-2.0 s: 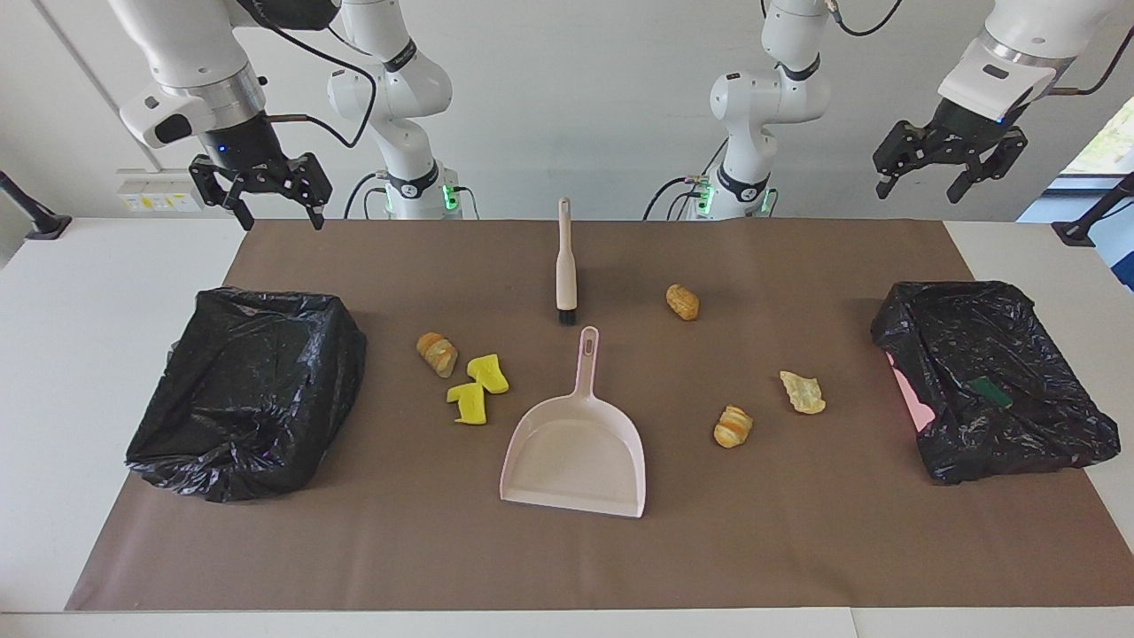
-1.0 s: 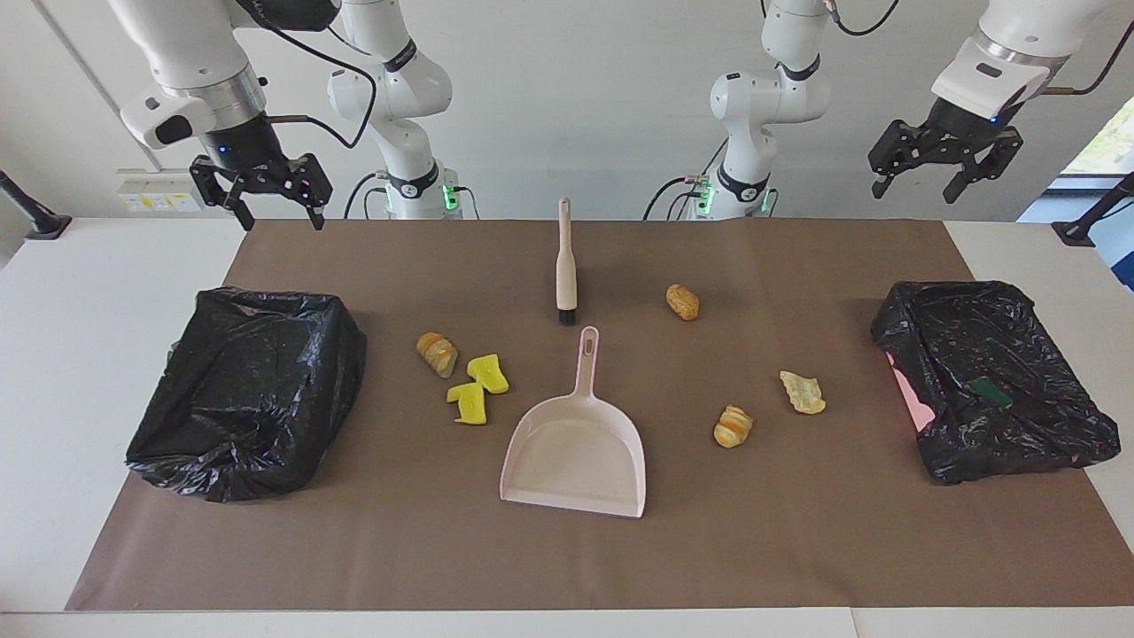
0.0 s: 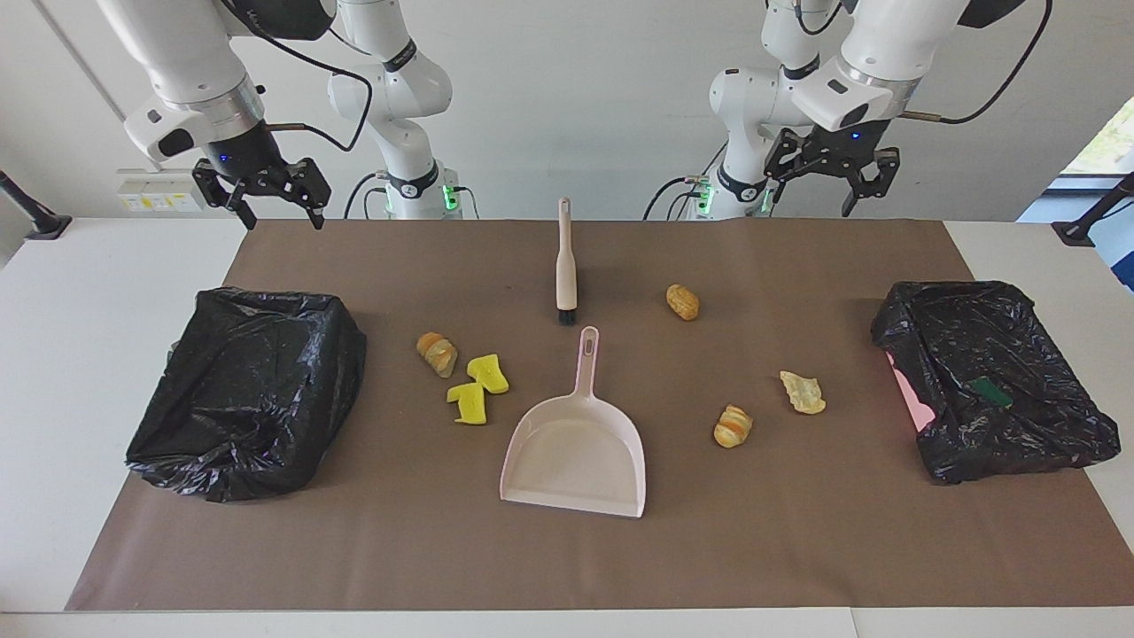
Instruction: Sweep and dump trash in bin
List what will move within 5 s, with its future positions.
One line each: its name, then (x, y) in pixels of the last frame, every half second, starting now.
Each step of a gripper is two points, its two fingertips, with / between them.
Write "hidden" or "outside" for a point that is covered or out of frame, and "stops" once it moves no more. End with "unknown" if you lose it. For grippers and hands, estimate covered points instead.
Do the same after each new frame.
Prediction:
beige hand brush: (565, 266) (565, 266) (565, 266) (565, 266) (565, 266) (565, 266) (568, 266) (583, 264) (639, 275) (733, 305) (814, 334)
robot's left gripper: (778, 201)/(841, 213) (666, 219)/(720, 230) (598, 225)/(645, 233) (557, 235)/(600, 240) (554, 228)/(594, 234) (546, 226)/(584, 232) (558, 231)/(570, 233) (574, 226)/(586, 228) (633, 230)/(646, 230) (710, 261)/(723, 259) (787, 297)/(800, 293)
robot's right gripper: (255, 225)/(317, 225) (261, 230)/(323, 230) (269, 234)/(330, 233) (273, 234)/(333, 234) (273, 234)/(333, 234) (273, 234)/(333, 234) (273, 234)/(333, 234) (274, 234)/(334, 233) (329, 248)/(390, 249) (421, 306)/(476, 314) (517, 359)/(569, 367)

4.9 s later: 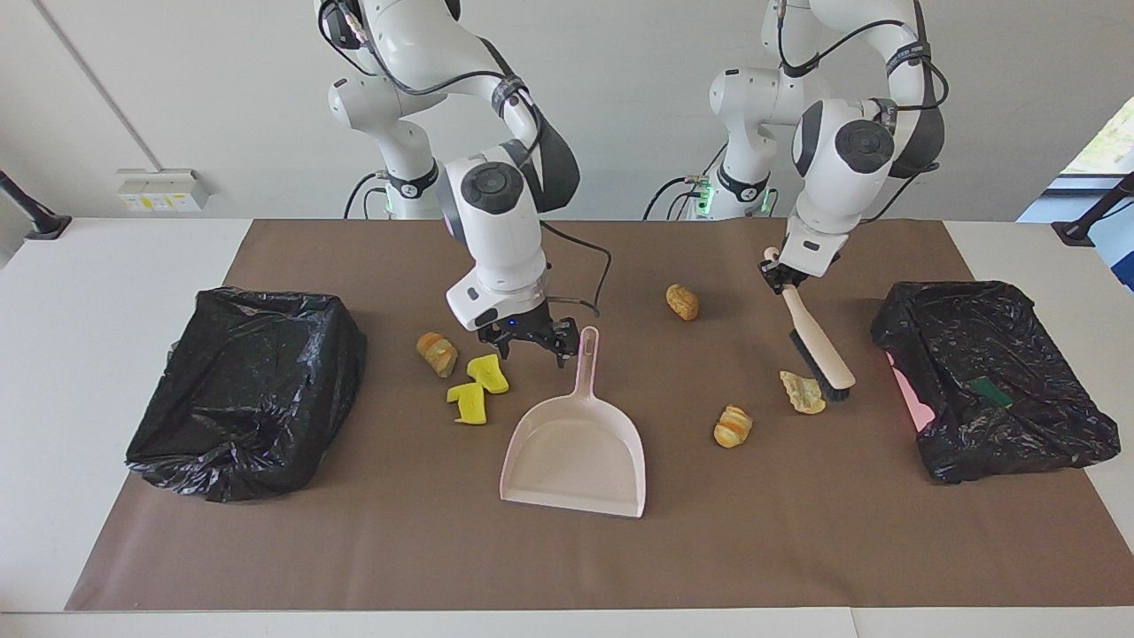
beige hand brush: (810, 330) (836, 356) (836, 358) (761, 372) (725, 365) (728, 365) (739, 363) (716, 356) (652, 341) (630, 342) (696, 379)
pink dustpan: (574, 443) (574, 443) (574, 443) (571, 441) (569, 416) (544, 385) (554, 368) (574, 367) stops
orange striped croissant: (732, 427) (732, 427) (732, 427) (732, 427) (693, 427) (691, 427) (691, 427) (689, 427) (683, 428) stops
croissant with pale underside: (803, 392) (803, 392) (803, 392) (736, 385) (698, 374) (700, 374) (703, 374) (683, 369) (624, 354) (585, 344) (587, 344)
robot's left gripper: (779, 292)/(791, 289) (800, 320)/(812, 316) (789, 334)/(801, 330) (743, 328)/(756, 328) (723, 322)/(736, 324) (736, 320)/(750, 322) (735, 318)/(748, 320) (699, 310)/(712, 313) (627, 288)/(639, 293) (666, 311)/(680, 315) (757, 358)/(772, 362)
robot's right gripper: (504, 355)/(556, 363) (559, 365)/(608, 372) (558, 364)/(606, 370) (573, 366)/(590, 368) (527, 342)/(544, 336) (467, 329)/(477, 316) (506, 347)/(510, 333) stops

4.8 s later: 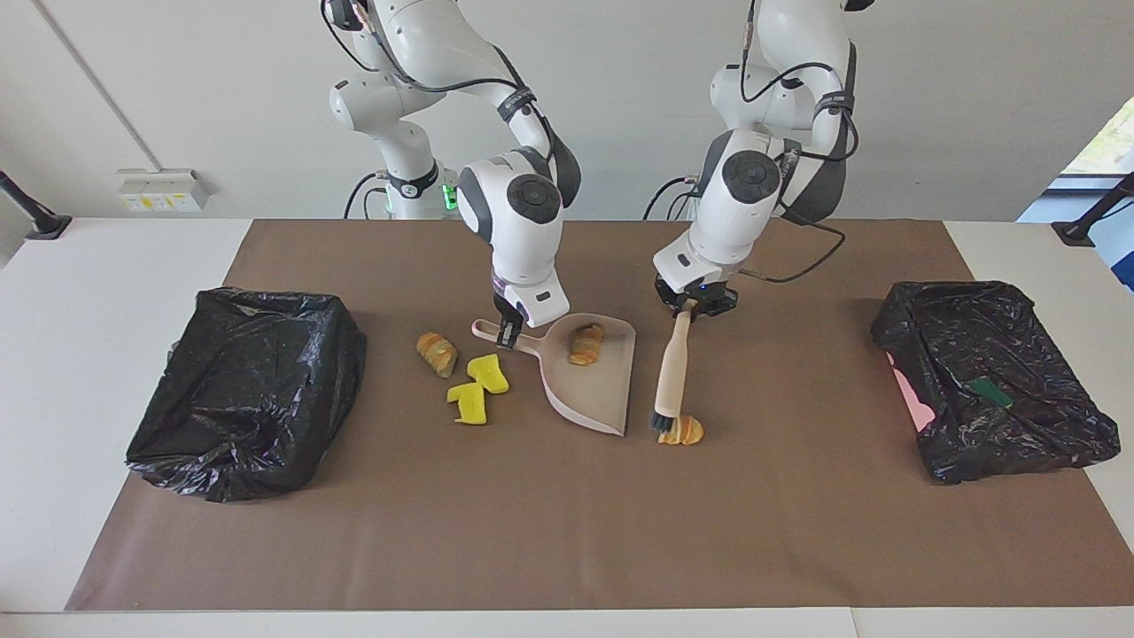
beige hand brush: (673, 365) (743, 407) (680, 376) (660, 360) (656, 338) (702, 297) (696, 283) (658, 291) (617, 298) (609, 305) (632, 311)
pink dustpan: (574, 369) (574, 369) (574, 369) (574, 369) (575, 360) (576, 326) stops
oval brown bread roll: hidden (682, 301) hidden hidden (682, 301) (682, 301) (679, 303) (644, 312) (599, 323) (585, 331) (588, 334)
orange striped croissant: (679, 429) (679, 429) (635, 410) (597, 390) (570, 368) (568, 338) stops
croissant with pale underside: (587, 344) (587, 344) (587, 344) (587, 342) (585, 333) (574, 304) stops
robot's left gripper: (731, 347)/(745, 351) (760, 358)/(774, 364) (709, 334)/(720, 342) (666, 304)/(677, 311) (671, 268)/(685, 268) (670, 246)/(682, 240) (662, 251)/(672, 245) (627, 254)/(637, 250) (601, 256)/(613, 257) (611, 267)/(623, 268) (634, 274)/(646, 273)
robot's right gripper: (508, 349)/(513, 335) (508, 349)/(513, 335) (508, 349)/(513, 335) (508, 349)/(513, 335) (513, 347)/(517, 333) (505, 327)/(503, 313) stops

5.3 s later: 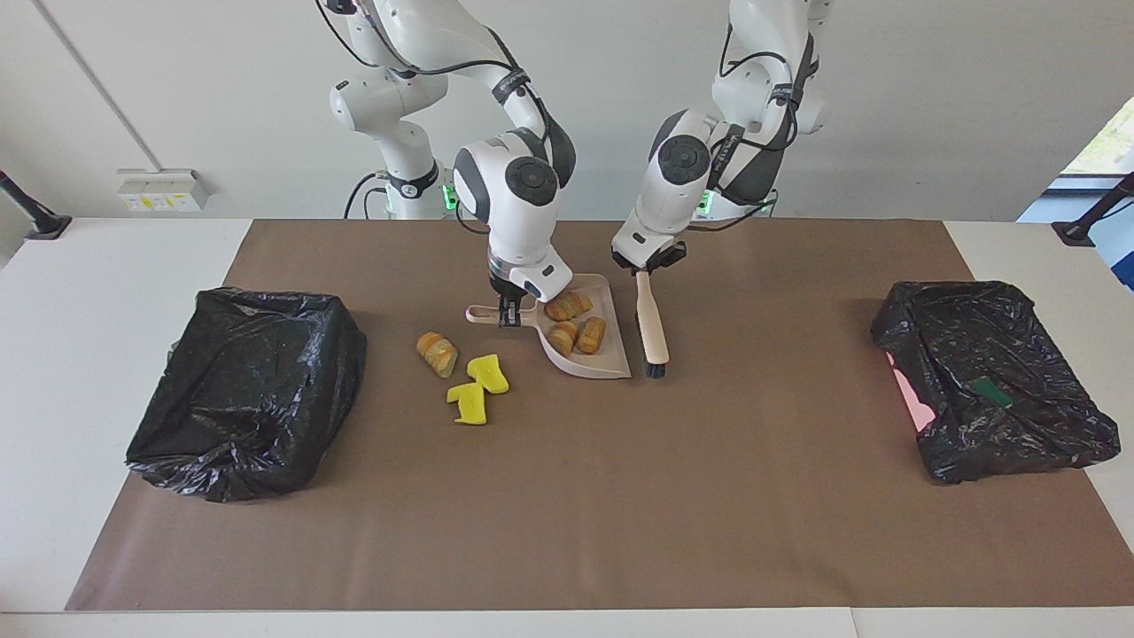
beige hand brush: (649, 315) (651, 296) (630, 263) (610, 249) (599, 243) (600, 246) (602, 252) (602, 253) (602, 252) (602, 252) hidden
pink dustpan: (571, 324) (427, 309) (254, 310) (210, 319) (190, 326) (185, 320) (197, 304) (281, 318) (417, 366) (556, 420) (591, 424)
oval brown bread roll: (590, 335) (448, 323) (265, 324) (225, 331) (235, 340) (269, 349) (299, 358) stops
orange striped croissant: (562, 337) (413, 322) (231, 319) (187, 328) (191, 336) (231, 344) hidden hidden (269, 376) stops
croissant with pale underside: (567, 305) (437, 287) (275, 289) (237, 297) (242, 306) (263, 312) (279, 318) stops
robot's left gripper: (636, 271)/(649, 270) (633, 260)/(646, 258) (613, 228)/(625, 227) (589, 212)/(600, 211) (583, 209)/(594, 208) (585, 214)/(597, 213) (589, 219)/(600, 219) (586, 219)/(603, 219) (584, 228)/(626, 227) (658, 259)/(707, 261) (751, 265)/(807, 272)
robot's right gripper: (470, 316)/(471, 301) (348, 290)/(354, 275) (162, 273)/(176, 260) (91, 284)/(106, 271) (81, 291)/(91, 275) (75, 293)/(79, 276) (115, 258)/(121, 240) (249, 267)/(262, 255) (414, 301)/(431, 295) (542, 337)/(561, 337) (601, 350)/(618, 351)

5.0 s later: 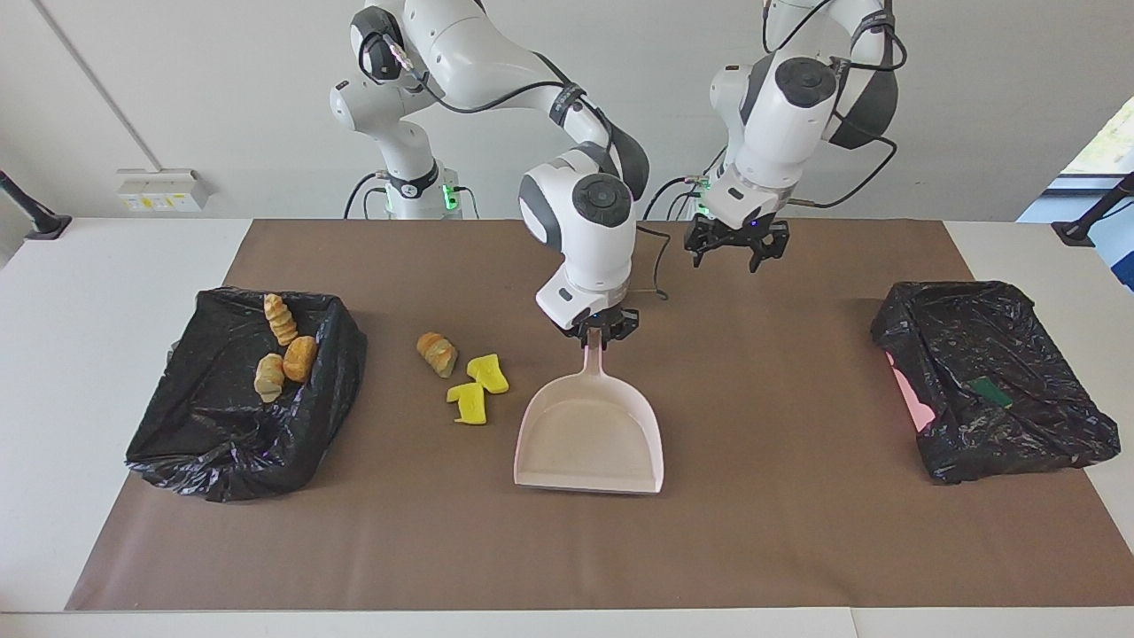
beige hand brush: hidden hidden hidden hidden (602, 252) (602, 252) (602, 252) (602, 252) (602, 252) (601, 252) (569, 258)
pink dustpan: (590, 424) (616, 425) stops
robot's left gripper: (748, 265)/(804, 272) (841, 234)/(908, 243) (860, 211)/(929, 220) (878, 216)/(947, 224) (883, 209)/(953, 216) (887, 207)/(956, 214) (886, 207)/(955, 213) (883, 206)/(952, 213) (828, 212)/(896, 223) (715, 284)/(774, 292) (621, 340)/(673, 347)
robot's right gripper: (600, 350)/(617, 351) (608, 351)/(625, 352) (593, 349)/(633, 350) (546, 275)/(600, 278) (559, 204)/(607, 203) (558, 199)/(601, 197) (572, 206)/(612, 202) (579, 217)/(618, 212) (581, 219)/(613, 213) (591, 219)/(602, 217) (569, 215)/(581, 214)

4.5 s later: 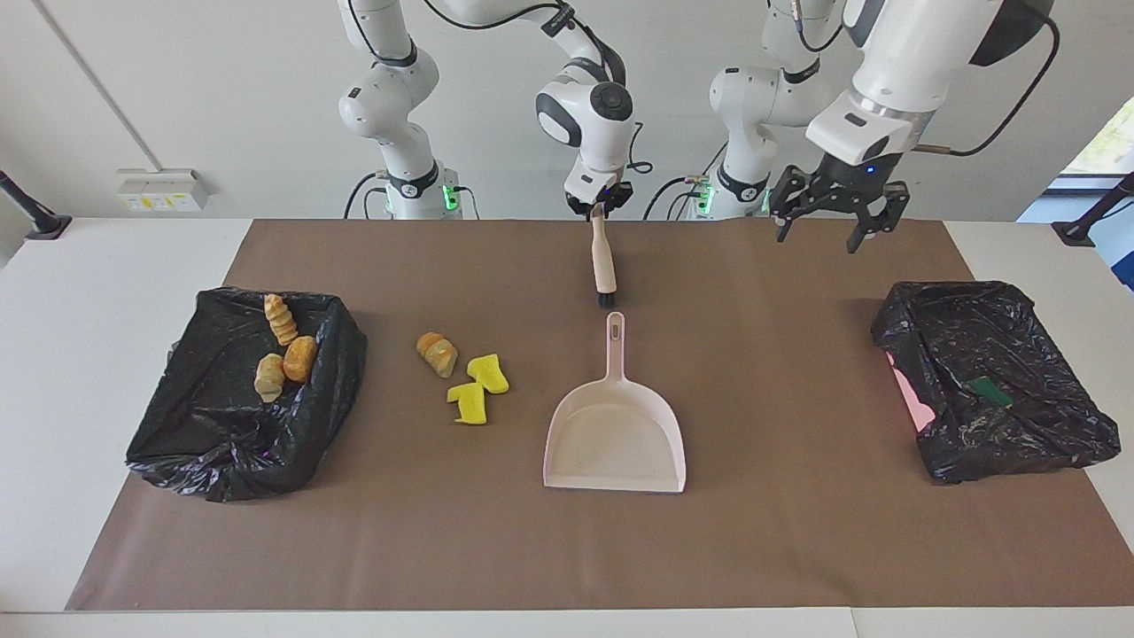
beige hand brush: (602, 252) (571, 258) (539, 264) (477, 287) (402, 315) (430, 334) (456, 330) (419, 329) (420, 332) (437, 334) (482, 334)
pink dustpan: (615, 424) (615, 424) (615, 424) (615, 424) (615, 424) (612, 427) (615, 430) (622, 432) (633, 431) (637, 413) (628, 387)
brown striped pastry: (436, 353) (436, 353) (436, 353) (436, 353) (436, 353) (460, 356) (499, 362) (498, 362) (498, 362) (498, 362) (512, 360)
small yellow scrap: (487, 372) (487, 372) (487, 372) (487, 372) (487, 372) (501, 377) (524, 386) stops
L-shaped yellow scrap: (468, 402) (468, 402) (468, 402) (468, 402) (468, 402) (479, 406) (497, 411) stops
robot's left gripper: (718, 282)/(778, 290) (624, 339)/(676, 345) (608, 354)/(658, 361) (589, 355)/(635, 361) (607, 363)/(623, 365) (623, 366)/(631, 368) (614, 360)/(647, 367) (628, 366)/(644, 369) (671, 361)/(685, 368) (706, 363)/(715, 375) (694, 357)/(699, 370)
robot's right gripper: (591, 219)/(602, 217) (571, 215)/(582, 214) (505, 238)/(518, 239) (433, 259)/(446, 262) (407, 289)/(420, 290) (470, 289)/(483, 290) (425, 277)/(439, 278) (420, 277)/(434, 278) (417, 281)/(431, 282) (433, 288)/(446, 288) (472, 292)/(484, 292)

